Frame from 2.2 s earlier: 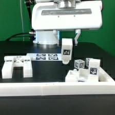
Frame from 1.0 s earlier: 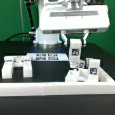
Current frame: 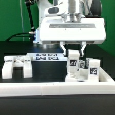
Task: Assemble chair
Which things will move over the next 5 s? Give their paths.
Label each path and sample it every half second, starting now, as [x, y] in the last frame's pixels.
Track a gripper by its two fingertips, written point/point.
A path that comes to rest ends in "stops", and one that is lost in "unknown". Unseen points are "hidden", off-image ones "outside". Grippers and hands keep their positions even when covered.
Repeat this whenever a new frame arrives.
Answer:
white chair leg: [73, 63] [73, 65] [73, 66] [73, 66] [73, 66] [73, 66] [73, 66] [73, 66] [73, 66] [72, 66] [73, 66]
white chair seat with attached leg: [84, 75] [83, 74] [84, 74] [84, 74] [84, 74] [84, 74] [84, 74] [84, 74] [84, 74] [84, 74] [86, 73]
gripper: [68, 56]/[78, 56] [68, 59]/[78, 59] [68, 60]/[78, 60] [63, 61]/[82, 61] [60, 58]/[81, 58] [60, 53]/[81, 53] [59, 57]/[81, 56] [61, 58]/[82, 56] [63, 59]/[80, 58] [67, 59]/[76, 58] [69, 58]/[78, 59]

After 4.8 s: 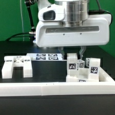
white chair leg: [72, 66] [75, 66] [78, 66] [78, 66] [78, 66] [78, 66] [78, 66] [78, 66] [77, 66] [78, 67] [79, 67]
white chair seat with attached leg: [84, 74] [88, 73] [90, 73] [90, 74] [90, 74] [90, 74] [90, 74] [90, 74] [90, 74] [90, 74] [91, 74]
gripper: [68, 59]/[77, 59] [71, 58]/[79, 59] [74, 57]/[79, 60] [77, 57]/[79, 61] [72, 56]/[84, 62] [67, 58]/[88, 61] [66, 60]/[88, 59] [72, 60]/[82, 60] [72, 60]/[81, 61] [74, 59]/[80, 62] [77, 59]/[80, 62]

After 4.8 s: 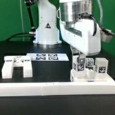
gripper: [77, 59]/[80, 62] [75, 58]/[82, 63] [71, 59]/[88, 63] [69, 60]/[90, 61] [68, 61]/[90, 60] [73, 61]/[83, 61] [74, 61]/[83, 62] [76, 60]/[81, 63] [76, 60]/[81, 64] [72, 59]/[88, 64] [70, 61]/[90, 63]

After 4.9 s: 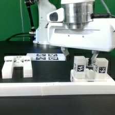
gripper: [70, 60]/[90, 63] [68, 62]/[90, 62] [72, 62]/[85, 62] [74, 62]/[84, 63] [75, 62]/[82, 64] [76, 61]/[80, 64] [73, 61]/[86, 65] [69, 62]/[90, 64] [68, 63]/[90, 63] [72, 64]/[85, 63] [74, 63]/[83, 63]

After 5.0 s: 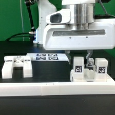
white chair leg: [79, 68] [79, 68] [79, 69] [79, 69] [79, 69] [79, 69] [79, 69] [79, 69] [79, 69] [80, 70] [80, 70]
gripper: [74, 63]/[83, 63] [74, 63]/[82, 64] [75, 62]/[81, 65] [72, 61]/[86, 66] [69, 62]/[90, 64] [68, 64]/[90, 63] [71, 64]/[85, 63] [73, 63]/[82, 64] [74, 63]/[81, 65] [75, 63]/[79, 66] [71, 62]/[86, 65]

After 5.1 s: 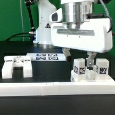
gripper: [70, 62]/[87, 65] [70, 64]/[92, 64] [69, 65]/[91, 63] [75, 65]/[84, 64] [74, 64]/[84, 64] [75, 64]/[83, 65] [76, 63]/[82, 65] [70, 63]/[89, 65] [68, 64]/[90, 64] [68, 65]/[89, 64] [73, 65]/[84, 64]

